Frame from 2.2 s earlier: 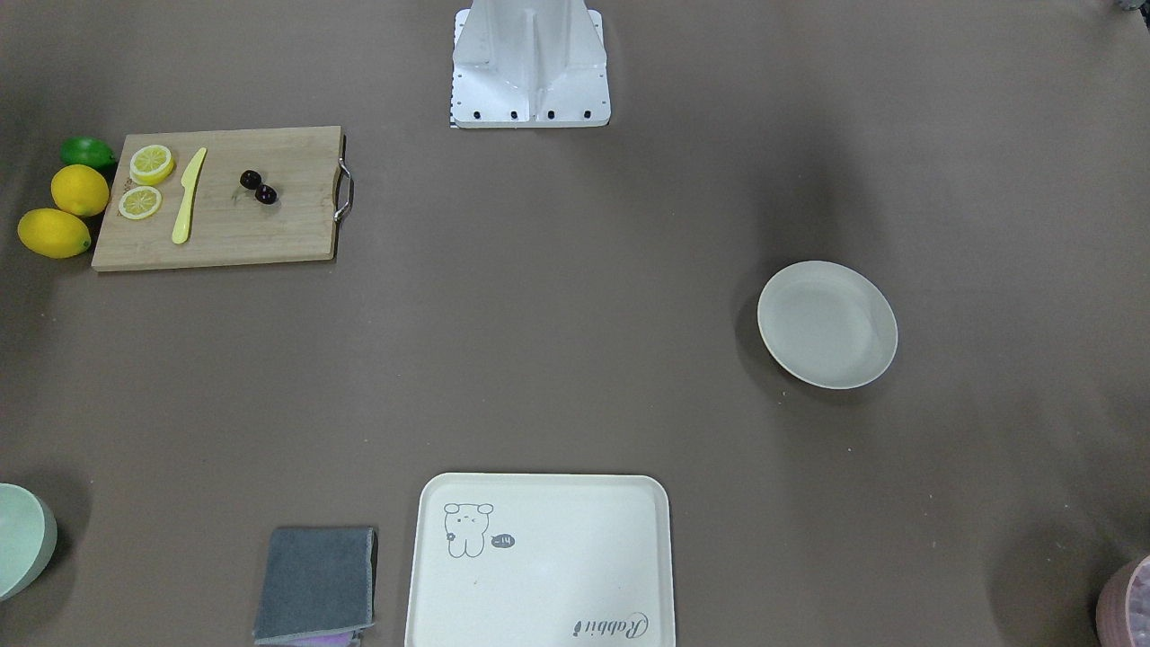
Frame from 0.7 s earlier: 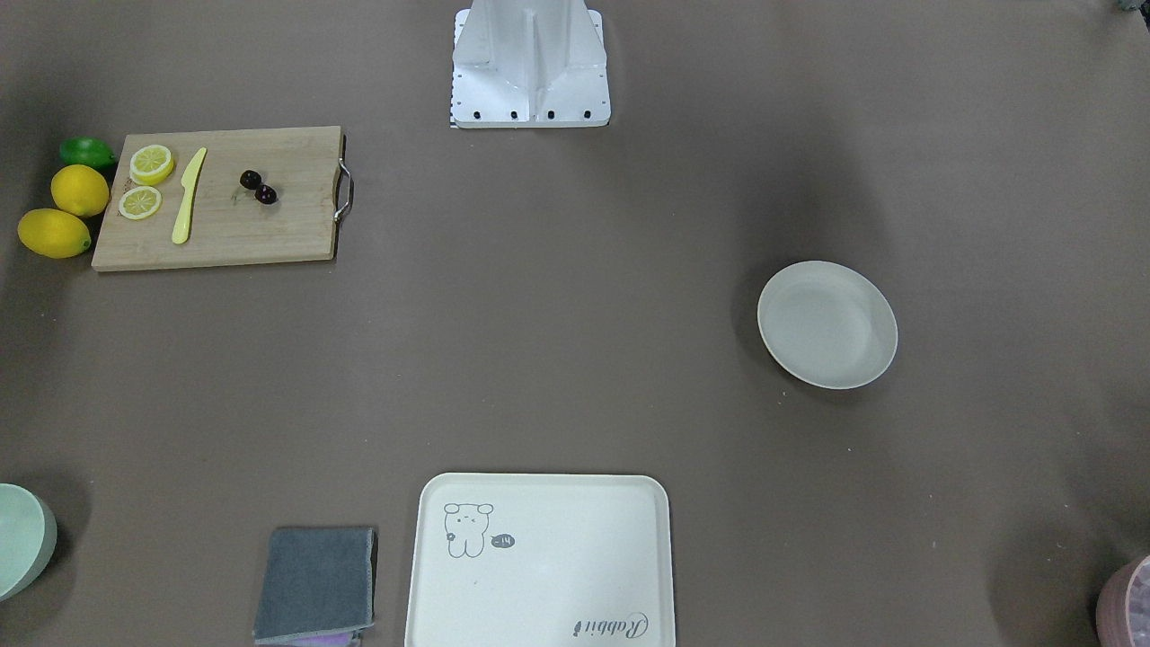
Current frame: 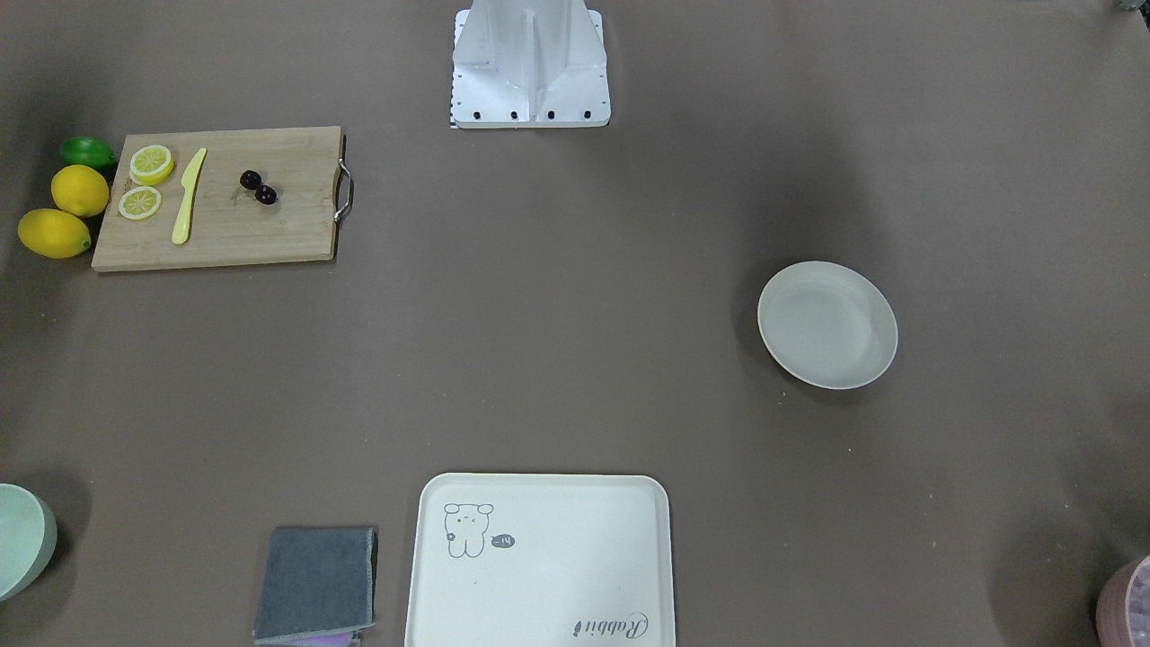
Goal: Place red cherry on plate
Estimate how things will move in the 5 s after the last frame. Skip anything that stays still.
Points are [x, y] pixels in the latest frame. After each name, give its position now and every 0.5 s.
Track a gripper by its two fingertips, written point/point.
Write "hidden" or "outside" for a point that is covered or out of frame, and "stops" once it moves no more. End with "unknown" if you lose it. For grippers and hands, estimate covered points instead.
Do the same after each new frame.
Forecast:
round cream plate: [827, 323] [827, 323] [827, 323] [827, 323] [827, 323] [750, 329] [671, 334] [615, 330] [570, 321] [528, 313] [528, 313]
robot's left gripper: outside [1057, 287]/[998, 270] [944, 316]/[896, 305] [899, 328]/[876, 323] [882, 329]/[870, 327] [847, 332]/[845, 332] [749, 335]/[746, 335] [627, 319]/[624, 319] [596, 303]/[591, 302] [672, 302]/[629, 299] [920, 283]/[854, 274]
robot's right gripper: outside outside [73, 305]/outside [77, 305]/[3, 312] [77, 305]/[3, 312] [78, 305]/[4, 312] [78, 304]/[4, 311] [78, 304]/[4, 311] [80, 303]/[6, 310] [136, 287]/[67, 292] [205, 252]/[140, 253]

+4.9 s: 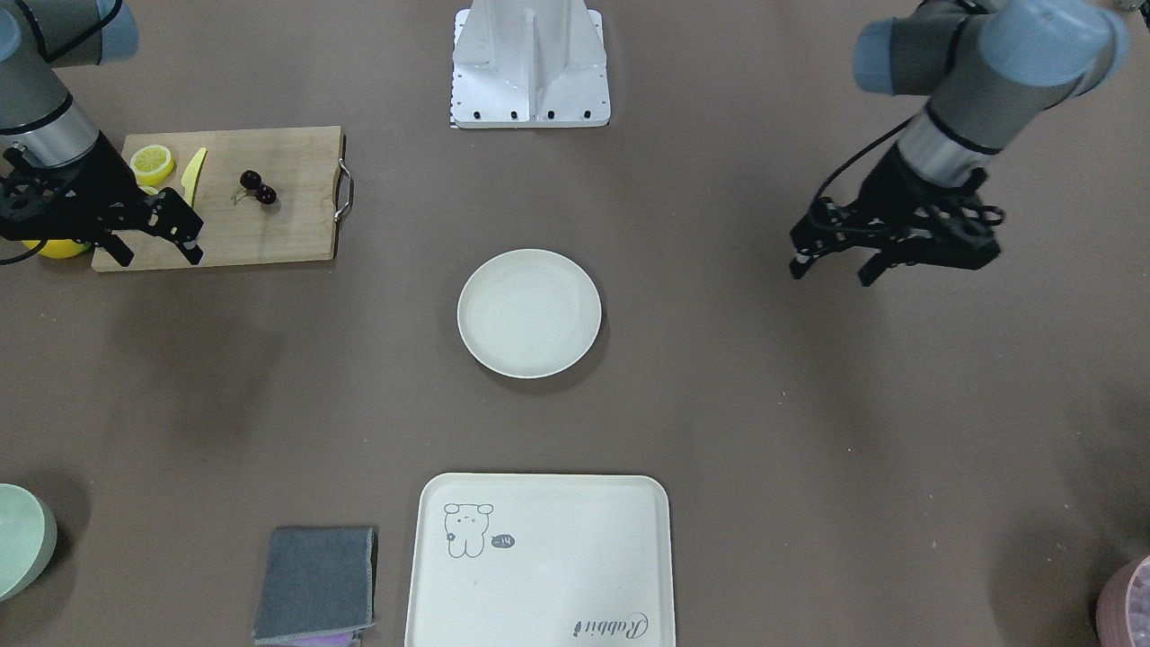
pair of dark red cherries: [257, 187] [257, 187] [257, 187] [257, 187] [257, 187] [257, 187] [257, 187] [257, 187] [264, 189] [296, 196] [328, 203]
robot's left gripper: [854, 285]/[790, 278] outside/[1103, 256] outside outside outside outside stops
robot's right gripper: [196, 261]/[130, 263] [230, 218]/[167, 221] [279, 196]/[220, 203] [280, 192]/[229, 210] [279, 193]/[233, 216] [293, 182]/[251, 207] [284, 188]/[247, 209] [278, 194]/[246, 212] [270, 202]/[257, 209] [276, 207]/[263, 214] [337, 213]/[323, 219]

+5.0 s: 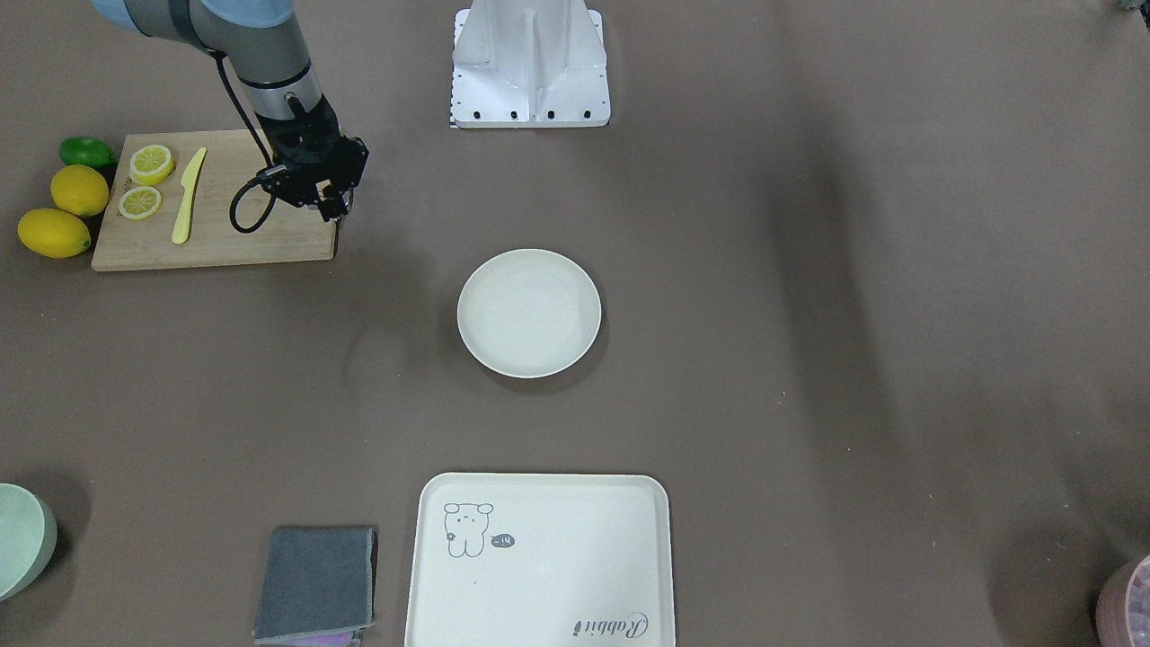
pair of dark red cherries: [331, 203] [423, 231] [509, 265] [520, 278] [530, 291] stops
robot's right gripper: [342, 214]/[328, 219] [431, 239]/[415, 241] [518, 276]/[502, 275] [534, 297]/[501, 292] [514, 299]/[445, 294] [333, 277]/[251, 281] [39, 266]/outside outside outside outside outside

